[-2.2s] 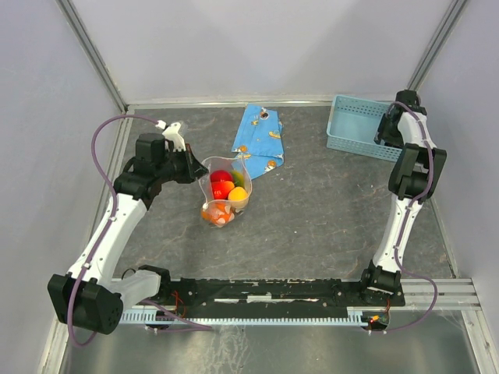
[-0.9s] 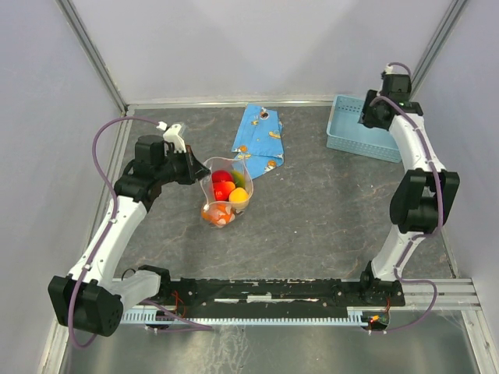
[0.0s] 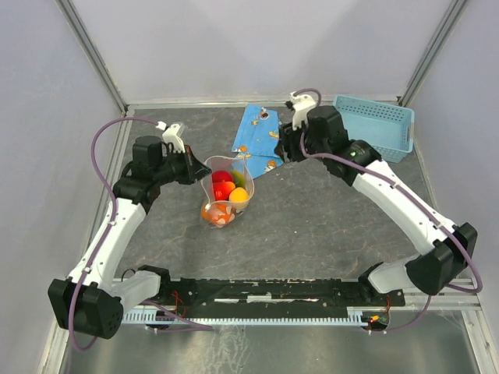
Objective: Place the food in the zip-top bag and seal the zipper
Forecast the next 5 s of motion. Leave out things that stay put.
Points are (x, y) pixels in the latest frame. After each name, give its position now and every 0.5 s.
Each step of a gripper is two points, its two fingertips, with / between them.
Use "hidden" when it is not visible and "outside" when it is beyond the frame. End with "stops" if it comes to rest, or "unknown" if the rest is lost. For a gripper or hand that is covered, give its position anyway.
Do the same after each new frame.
clear polka-dot zip-top bag: (227, 191) (227, 191) (226, 192) (226, 192) (226, 192) (227, 192) (230, 191) (239, 188) (249, 185) (262, 182) (272, 181)
dark purple fruit: hidden hidden hidden hidden hidden hidden (243, 181) (253, 182) (265, 182) (279, 181) (289, 181)
red apple: (222, 180) (222, 180) hidden hidden hidden hidden (226, 178) (237, 176) (249, 173) (266, 171) (277, 170)
red-orange mango: (224, 190) (224, 191) (223, 193) (222, 194) (223, 193) (224, 192) (227, 190) (236, 188) (246, 185) (261, 182) (270, 180)
yellow-orange round fruit: (239, 197) hidden (240, 201) hidden hidden hidden (242, 197) (251, 196) (261, 194) (274, 193) (283, 193)
deep orange fruit: (218, 213) (218, 213) (218, 213) (218, 213) (218, 213) (218, 213) (222, 213) (233, 210) (244, 208) (257, 205) (265, 203)
robot's left gripper: (211, 170)/(211, 170) (212, 171)/(212, 171) (212, 171)/(212, 171) (212, 171)/(212, 171) (212, 171)/(212, 171) (212, 171)/(212, 171) (213, 171)/(213, 171) (214, 171)/(218, 172) (212, 171)/(222, 172) (229, 193)/(241, 198) (241, 194)/(251, 200)
robot's right gripper: (276, 150)/(289, 144) (233, 179)/(242, 166) (224, 194)/(230, 180) (226, 182)/(234, 167) (226, 180)/(238, 161) (233, 176)/(246, 154) (242, 175)/(253, 164) (250, 169)/(250, 169) (274, 157)/(274, 157) (290, 157)/(290, 157) (292, 163)/(292, 163)

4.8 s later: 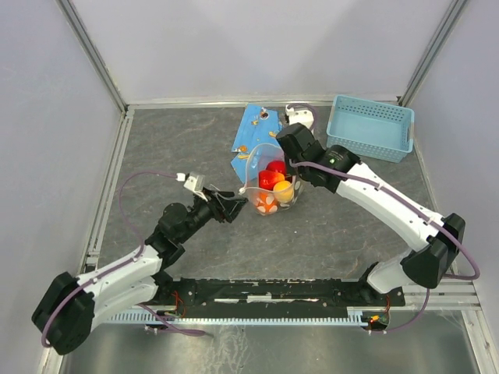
clear polka-dot zip-top bag: (272, 181) (273, 183) (275, 184) (270, 191) (265, 193) (263, 194) (262, 194) (260, 194) stops
dark purple fruit: (289, 180) (290, 185) (292, 191) (285, 202) (282, 206) (279, 207) (277, 208) (273, 210) (269, 212) (267, 215) (266, 216)
red apple: (277, 169) (278, 173) (282, 177) (277, 185) (273, 188) (271, 188) (270, 188) (269, 188) (268, 188) (269, 190) hidden
red-orange mango: (271, 179) (270, 182) (272, 183) (266, 188) (262, 190) (260, 190) (259, 189) (257, 188) (254, 187) stops
yellow-orange round fruit: (284, 192) (282, 195) (282, 199) (275, 206) (270, 208) (268, 209) (266, 208) stops
deep orange fruit: (266, 203) (263, 204) (261, 205) (251, 209) (246, 210) (244, 210) (242, 209) (240, 208) stops
robot's left gripper: (235, 192)/(246, 198) (245, 191)/(252, 196) (248, 193)/(248, 193) (241, 193)/(241, 193) (237, 194)/(237, 194) (234, 194)/(234, 194) (234, 194)/(234, 194) (231, 193)/(231, 193) (220, 189)/(220, 189) stops
robot's right gripper: (292, 161)/(292, 161) (292, 165)/(292, 165) (297, 169)/(297, 169) (301, 173)/(310, 170) (287, 187)/(306, 165) (298, 197)/(306, 167) (292, 192)/(297, 166) (293, 178)/(294, 175) (304, 178)/(304, 178) (301, 182)/(301, 181) (278, 189)/(282, 171)

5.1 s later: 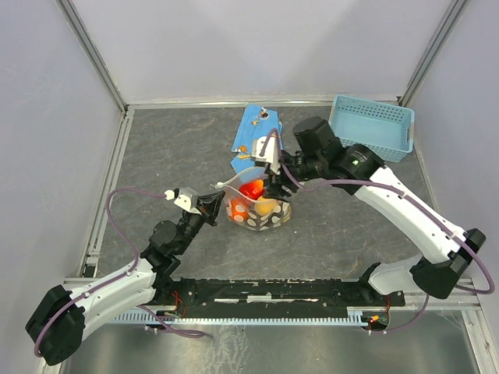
clear polka-dot zip-top bag: (259, 198) (260, 199) (261, 200) (261, 201) (263, 203) (267, 206) (270, 208) stops
red apple: hidden (270, 192) (270, 192) (269, 192) (270, 193) (275, 197) stops
red-orange mango: (252, 189) (252, 189) (252, 190) (251, 194) (253, 195) (258, 199) (260, 201) stops
yellow-orange round fruit: (265, 205) (265, 205) (265, 205) (267, 206) (268, 206) (273, 208) (276, 210) stops
deep orange fruit: (238, 210) (238, 210) (238, 209) (239, 209) (240, 211) (244, 214) (247, 216) (248, 218) stops
robot's left gripper: (224, 191)/(224, 191) (224, 191)/(224, 191) (225, 191)/(225, 191) (225, 191)/(225, 191) (223, 190)/(227, 192) (229, 191)/(236, 198) (239, 195)/(242, 199) (243, 200)/(243, 200) stops
robot's right gripper: (262, 196)/(264, 173) (232, 201)/(231, 170) (232, 195)/(230, 176) (240, 187)/(239, 184) (240, 187)/(240, 187) (248, 190)/(248, 190) (252, 195)/(252, 195) (250, 197)/(250, 195) (241, 207)/(239, 196) (235, 207)/(233, 199) (234, 202)/(234, 200)

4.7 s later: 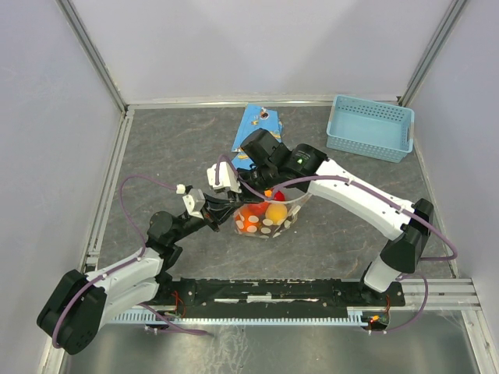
clear polka-dot zip-top bag: (268, 210) (267, 210) (264, 212) (261, 210) (259, 211) (256, 210) (252, 208) (247, 206) (249, 206) (258, 200) (278, 193)
dark purple fruit: (269, 224) (268, 225) (264, 225) (259, 225) (258, 226) (256, 226) (252, 224) (247, 222) (247, 222) (253, 217) (270, 200)
red apple: (275, 199) (275, 200) (273, 203) (270, 204) (270, 205) (267, 203) (265, 202) (262, 200) (262, 200) (270, 197) (285, 202)
red-orange mango: (259, 204) (258, 204) (257, 206) (252, 203) (252, 203) (251, 201) (248, 199) (243, 196) (244, 195) (256, 187) (281, 182)
yellow-orange round fruit: (276, 213) (275, 213) (271, 213) (268, 213) (267, 213) (264, 213) (260, 211) (255, 210) (254, 209) (264, 202) (289, 195)
deep orange fruit: (247, 221) (246, 221) (243, 219) (238, 217) (236, 215) (233, 214) (230, 212) (225, 210) (226, 209) (235, 201) (265, 182)
yellow lemon: hidden hidden hidden hidden hidden (277, 226) (275, 225) (271, 224) (271, 224) (273, 223) (270, 216)
robot's left gripper: (243, 201)/(243, 201) (242, 201)/(242, 201) (239, 198)/(239, 198) (235, 193)/(235, 193) (230, 190)/(230, 190) (225, 186)/(225, 186) (220, 185)/(220, 185) (214, 183)/(214, 183) (216, 184)/(216, 184) (212, 172)/(225, 175) (196, 166)/(212, 164)
robot's right gripper: (234, 205)/(232, 199) (236, 200)/(236, 198) (249, 195)/(249, 193) (259, 195)/(259, 193) (268, 196)/(268, 194) (279, 197)/(279, 195) (288, 197)/(288, 195) (296, 197)/(296, 196) (295, 203)/(296, 201) (308, 202)/(309, 201) (322, 211)/(324, 211)

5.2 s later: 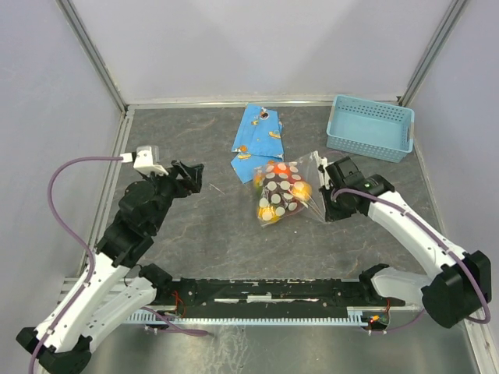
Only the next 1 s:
clear polka-dot zip-top bag: (288, 189) (299, 194) (301, 194)
dark purple fruit: (278, 192) (292, 187) (293, 187)
red-orange mango: (294, 179) (307, 187) (309, 189)
yellow-orange round fruit: (301, 192) (315, 201) (317, 205)
deep orange fruit: (279, 172) (292, 173) (294, 174)
green-yellow fruit: (260, 182) (273, 180) (274, 179)
yellow lemon: (268, 213) (275, 204) (276, 204)
robot's left gripper: (179, 167)/(201, 164) (157, 176)/(183, 174) (137, 185)/(162, 182)
robot's right gripper: (327, 219)/(329, 219) (335, 209)/(353, 209) (361, 196)/(393, 198)

